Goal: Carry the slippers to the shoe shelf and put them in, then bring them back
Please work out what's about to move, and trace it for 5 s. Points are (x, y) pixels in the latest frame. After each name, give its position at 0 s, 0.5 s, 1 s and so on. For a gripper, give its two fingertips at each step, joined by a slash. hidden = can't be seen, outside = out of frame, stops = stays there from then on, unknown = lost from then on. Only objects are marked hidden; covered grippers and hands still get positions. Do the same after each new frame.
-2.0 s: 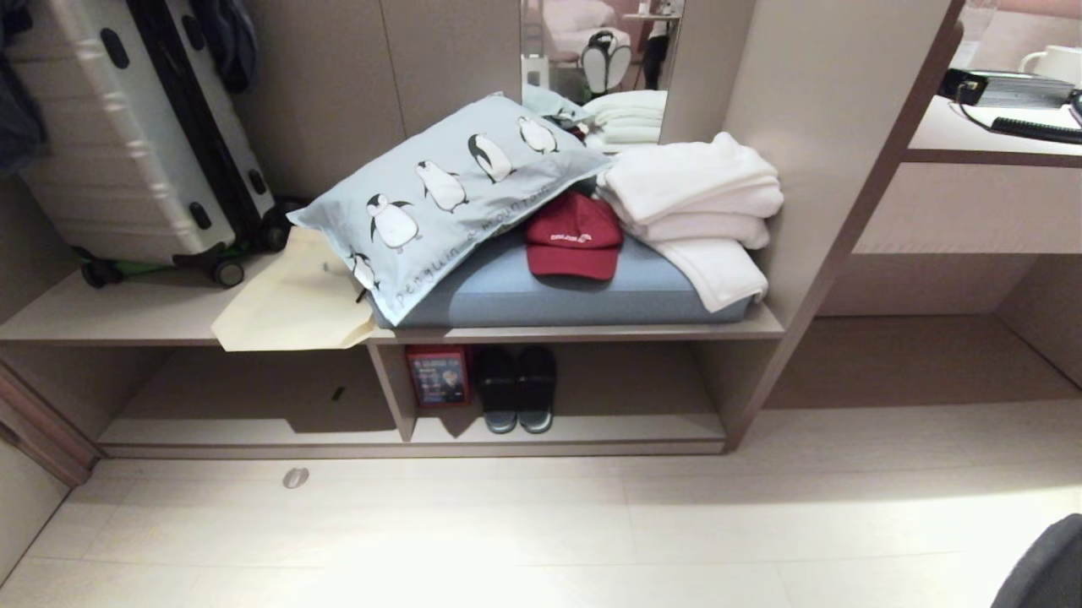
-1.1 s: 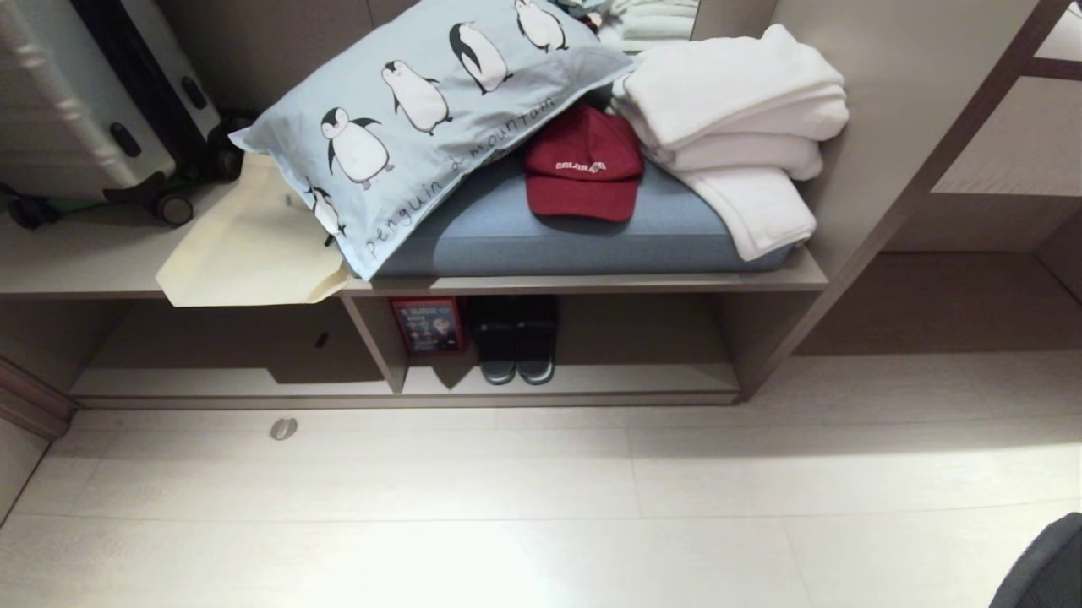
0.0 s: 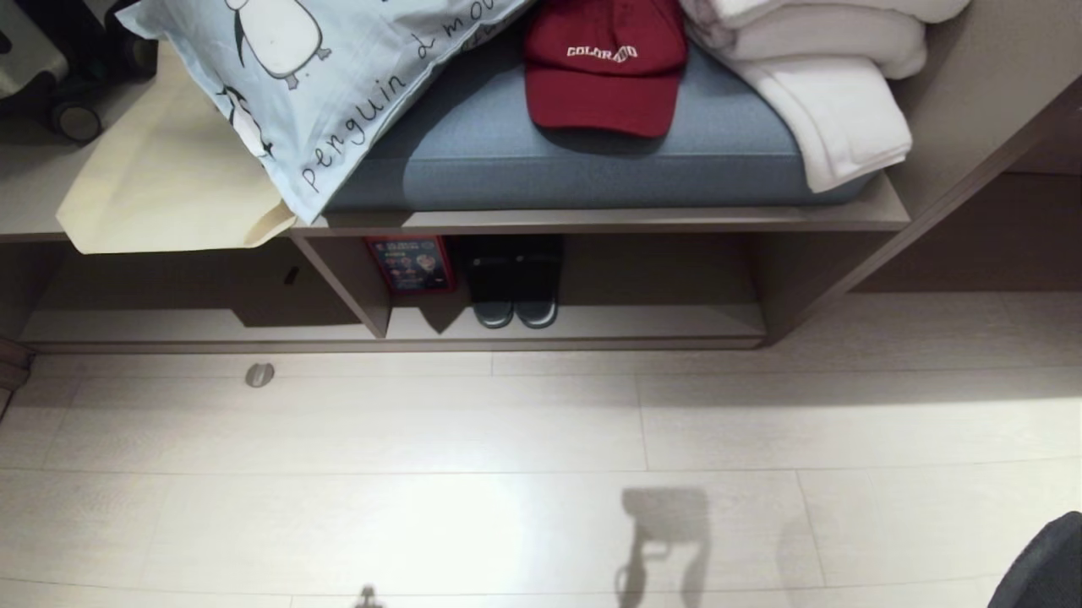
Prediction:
pair of dark slippers: (1050, 573) (1050, 573) (1050, 572) (1049, 572) (1048, 571) (1048, 571) (1048, 571) (1047, 571) (996, 426) (943, 270) (895, 129)
robot's right gripper: outside outside outside outside outside outside outside outside outside (928, 287)/(932, 286) (891, 111)/(895, 110)

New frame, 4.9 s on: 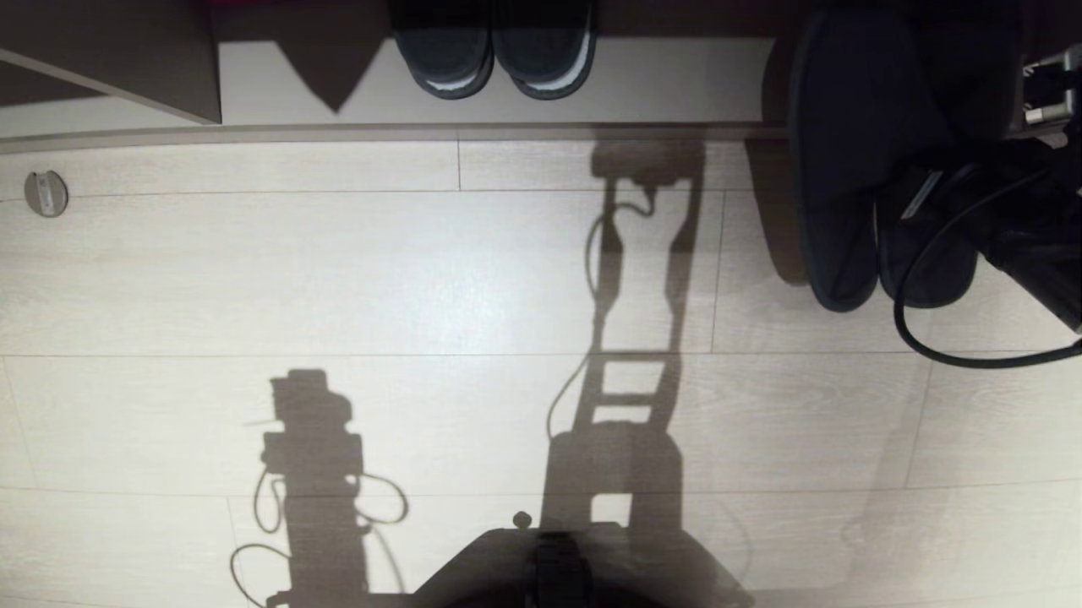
pair of dark slippers: (896, 135) (887, 92) (877, 48) (854, 38) (854, 48) (854, 62) (854, 72) (854, 78) (866, 73) (890, 59) (904, 52)
robot's right gripper: (892, 126)/(896, 125) (904, 10)/(908, 10) outside outside outside (862, 8)/(946, 2) (873, 22)/(966, 16) (874, 61)/(979, 44) (909, 15)/(1028, 9) (937, 0)/(1063, 5) (927, 31)/(1051, 36)

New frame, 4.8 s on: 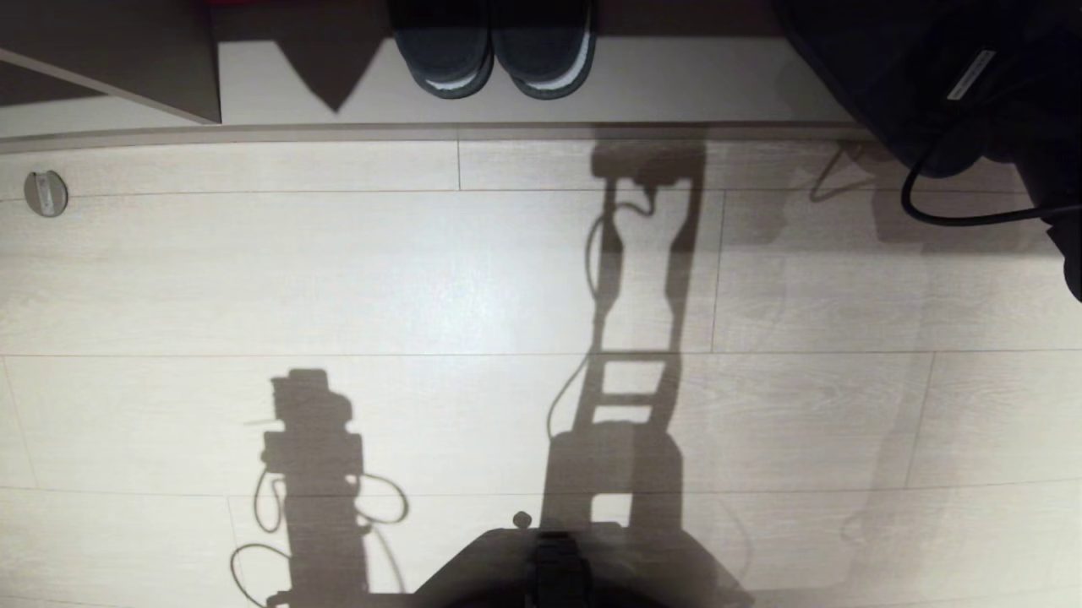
pair of dark slippers: (904, 51) (904, 53) (904, 64) (910, 64) (910, 64) (915, 64) (934, 65) stops
robot's right gripper: (949, 10)/(1078, 19) (903, 51)/(1021, 53) (898, 52)/(1011, 44) (875, 99)/(920, 89) (816, 10)/(819, 10) outside outside outside outside (1013, 107)/(1017, 107) outside

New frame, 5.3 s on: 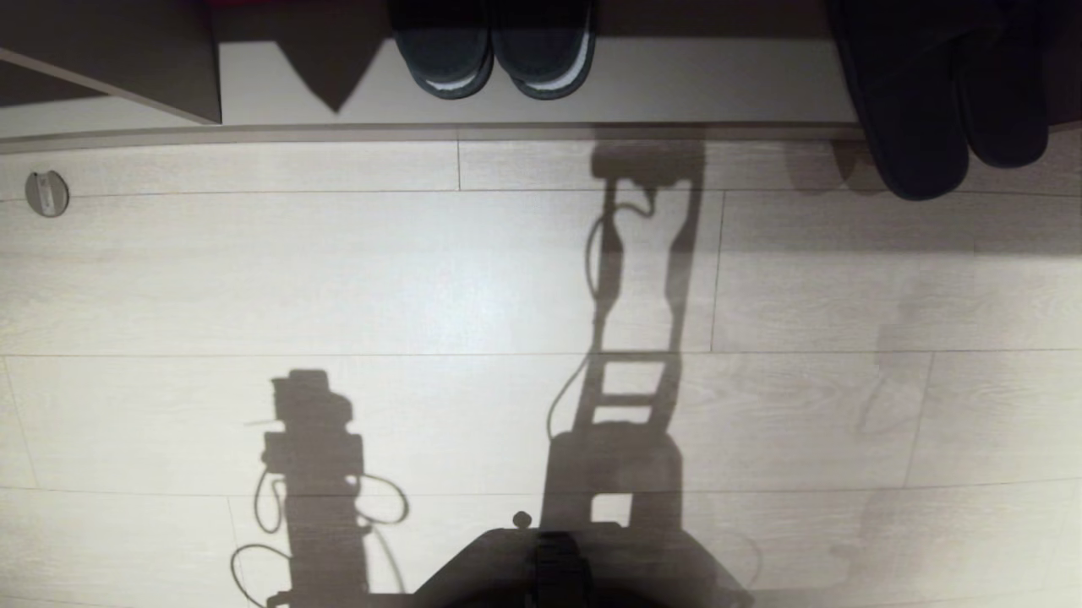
robot's right gripper: outside outside outside outside outside outside (1012, 93)/(1016, 92) (983, 56)/(987, 56) (975, 56)/(1062, 35) (959, 48)/(1074, 25) (958, 35)/(1077, 18)

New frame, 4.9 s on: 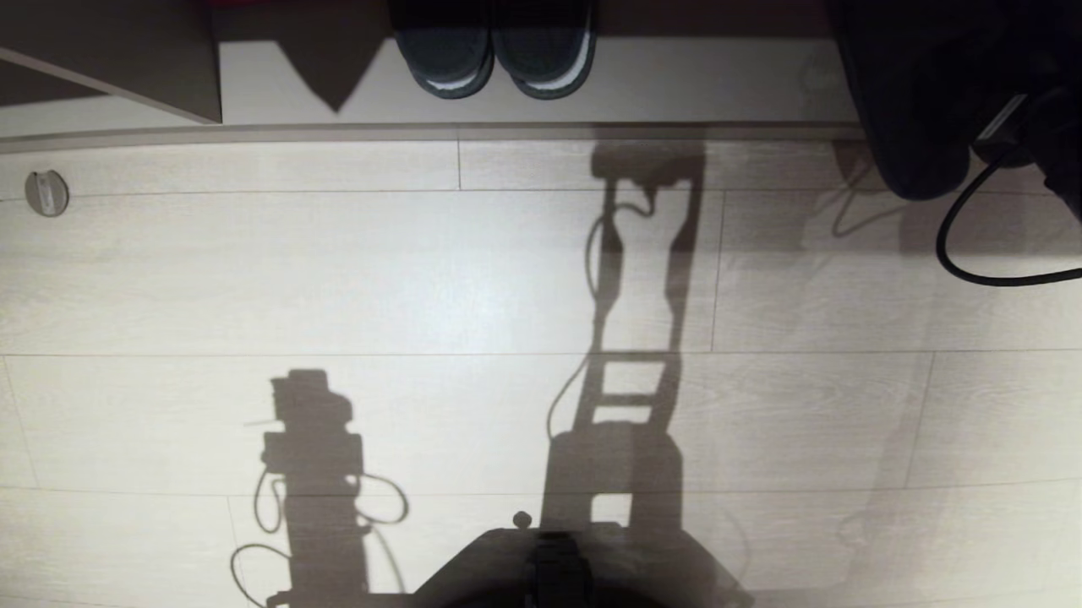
pair of dark slippers: (938, 71) (938, 71) (938, 71) (943, 76) (964, 99) (985, 147) (1007, 289) (1029, 432) (1033, 498) (1025, 505) (1031, 533)
robot's right gripper: (959, 40)/(1077, 22) outside outside outside outside (942, 134)/(945, 134) (990, 289)/(993, 288) outside outside outside outside

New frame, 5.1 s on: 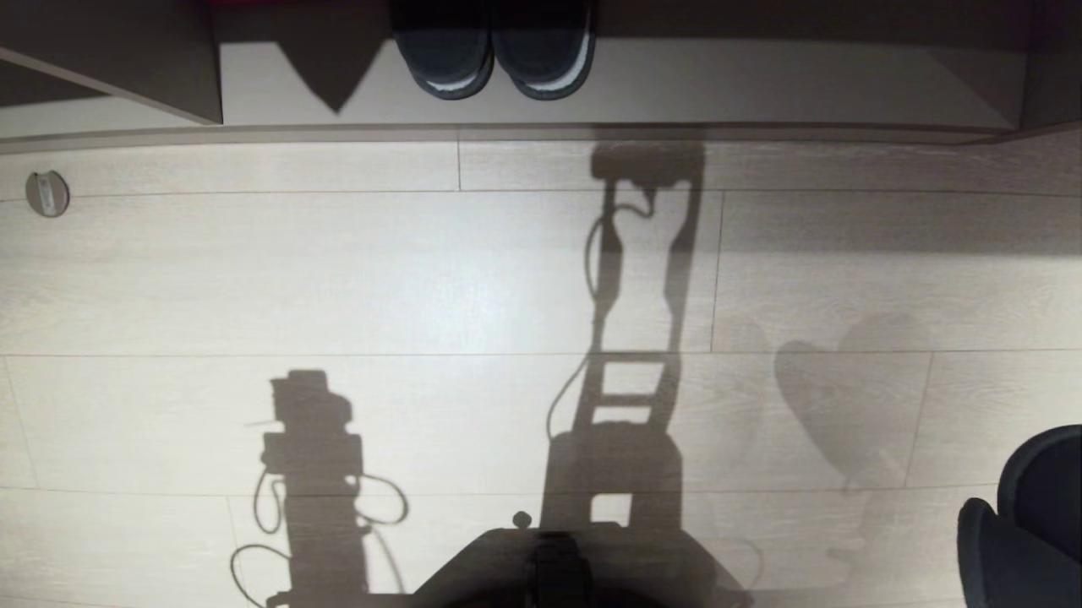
pair of dark slippers: (1031, 537) (1026, 545) (1020, 554) stops

